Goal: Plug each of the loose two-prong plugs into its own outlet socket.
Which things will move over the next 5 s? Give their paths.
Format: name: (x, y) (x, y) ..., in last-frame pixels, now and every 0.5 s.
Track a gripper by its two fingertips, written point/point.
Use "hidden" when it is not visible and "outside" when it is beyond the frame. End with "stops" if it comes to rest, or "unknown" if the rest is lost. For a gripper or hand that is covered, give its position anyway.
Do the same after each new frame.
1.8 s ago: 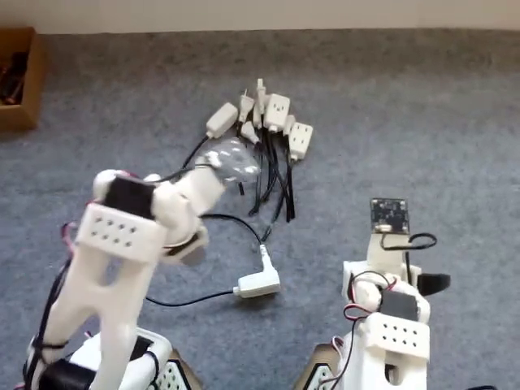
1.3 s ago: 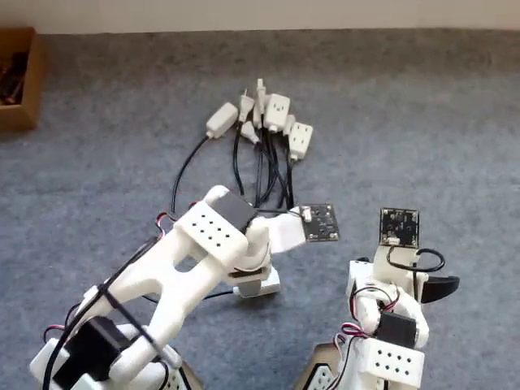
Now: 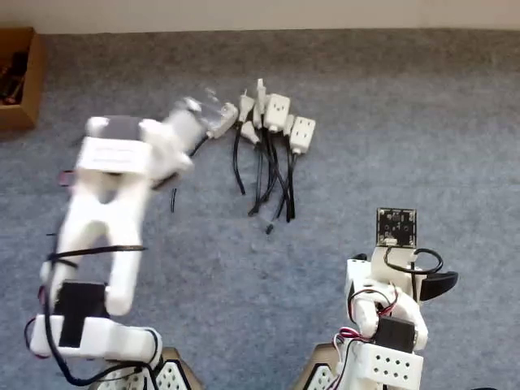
white two-prong plug with cord: hidden hidden hidden (130, 97) hidden hidden hidden (137, 108) stops
white outlet socket with cord: (221, 121) (221, 121) (221, 121) (221, 121) (221, 121) (221, 121) (221, 121) (220, 121) (217, 121) (213, 120) (224, 202)
left gripper: (136, 167)/(149, 183) (11, 163)/(28, 179) (67, 134)/(83, 151) (125, 118)/(142, 136) (128, 110)/(151, 135) (151, 113)/(172, 137) (181, 117)/(198, 139) (198, 120)/(212, 140) (197, 120)/(210, 140) (196, 120)/(209, 139) (211, 195)/(218, 215)

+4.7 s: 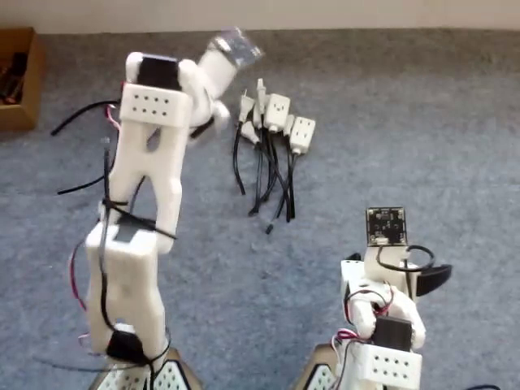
white outlet socket with cord: (212, 120) (226, 255) (217, 273) (212, 264) (207, 256) (210, 273) (214, 276) (218, 270) (224, 261) stops
left gripper: (195, 119)/(208, 139) (216, 245)/(219, 267) (206, 262)/(208, 284) (195, 247)/(199, 267) (184, 231)/(191, 249) (192, 249)/(197, 269) (185, 256)/(188, 277) (196, 255)/(200, 279) (208, 251)/(212, 276) (202, 238)/(206, 268) (192, 209)/(200, 243)

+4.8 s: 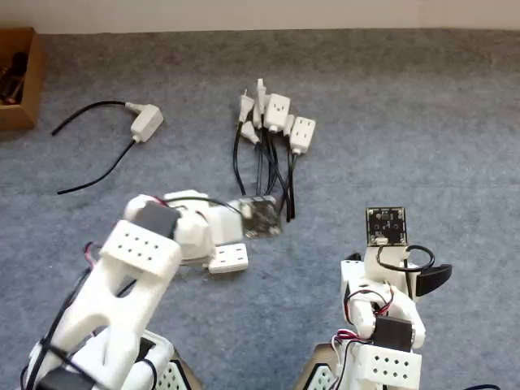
white two-prong plug with cord: (245, 107) (245, 107) (245, 107) (247, 106) hidden hidden hidden hidden hidden (250, 117) (301, 166)
left gripper: (192, 227)/(195, 264) (193, 182)/(206, 212) (195, 136)/(218, 159) (218, 143)/(238, 162) (222, 146)/(239, 162) (214, 146)/(228, 159) (205, 145)/(222, 160) (202, 138)/(219, 154) (210, 138)/(221, 149) (222, 142)/(229, 151) (273, 178)/(278, 187)
right gripper: (358, 253)/(452, 266) (358, 253)/(452, 266) (358, 253)/(452, 266) (358, 253)/(452, 266) (358, 253)/(452, 266) (358, 253)/(452, 266) (358, 253)/(452, 266) (358, 253)/(452, 266) (358, 253)/(452, 266) (361, 254)/(454, 268) (379, 265)/(474, 288)

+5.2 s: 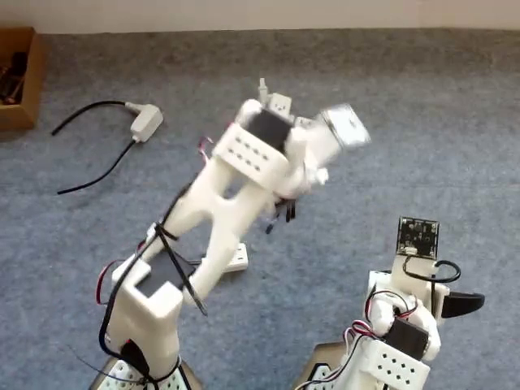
white two-prong plug with cord: (314, 177) hidden hidden (346, 280) stops
left gripper: (283, 189)/(288, 199) (313, 263)/(314, 274) (306, 238)/(312, 255) (260, 195)/(275, 215) (137, 204)/(160, 210) (109, 225)/(135, 228) (109, 232)/(135, 234) (110, 233)/(135, 235) stops
right gripper: (388, 272)/(484, 297) (408, 290)/(505, 331) (419, 304)/(513, 352) (423, 306)/(518, 353) (387, 264)/(486, 275) (357, 283)/(427, 253) (343, 296)/(375, 249) (342, 299)/(357, 255) (348, 299)/(355, 261) (350, 299)/(354, 264) (344, 299)/(348, 269)

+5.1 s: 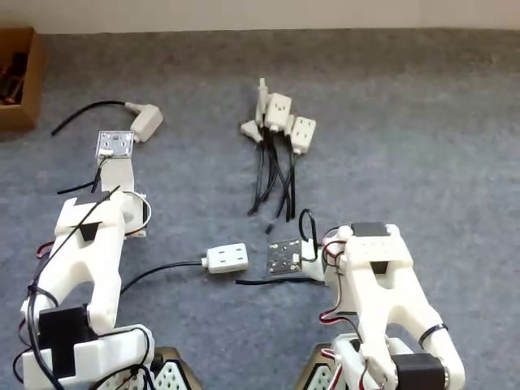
white two-prong plug with cord: (346, 280) (344, 294) (344, 294) (335, 210) (301, 202) (266, 198) (234, 210) (216, 226) (221, 237) (253, 228) (274, 230)
left gripper: (113, 235)/(138, 236) (113, 235)/(138, 236) (113, 235)/(138, 236) (107, 203)/(136, 206) (89, 148)/(151, 162) (130, 191)/(205, 216) (157, 207)/(226, 239) (162, 204)/(220, 240) (160, 204)/(216, 240) (156, 201)/(215, 232) (132, 205)/(200, 221)
right gripper: (343, 299)/(347, 270) (343, 299)/(344, 286) (343, 299)/(344, 286) (328, 210)/(342, 208) (295, 202)/(308, 200) (259, 198)/(273, 196) (227, 210)/(241, 207) (209, 225)/(223, 221) (214, 235)/(228, 230) (246, 227)/(260, 222) (267, 229)/(280, 225)

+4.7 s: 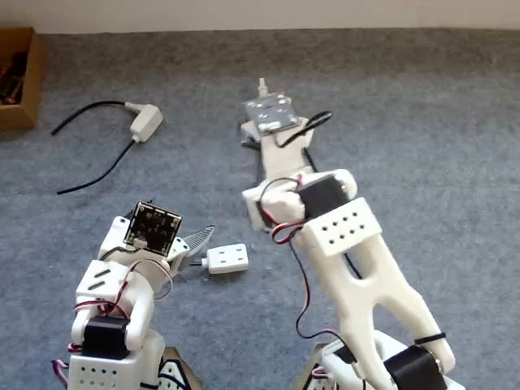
white two-prong plug with cord: (271, 219) (276, 238) (263, 236) (246, 241) (242, 245) (240, 247) (240, 245) (244, 242) (244, 246) stops
left gripper: (153, 200)/(214, 226) (118, 208)/(191, 218) (108, 210)/(183, 215) stops
right gripper: (263, 219)/(277, 214) (269, 235)/(282, 232) (256, 233)/(269, 230) (239, 237)/(253, 234) (234, 239)/(248, 237) (233, 240)/(246, 239) (233, 239)/(247, 238) (237, 236)/(251, 236) (238, 239)/(252, 239) stops

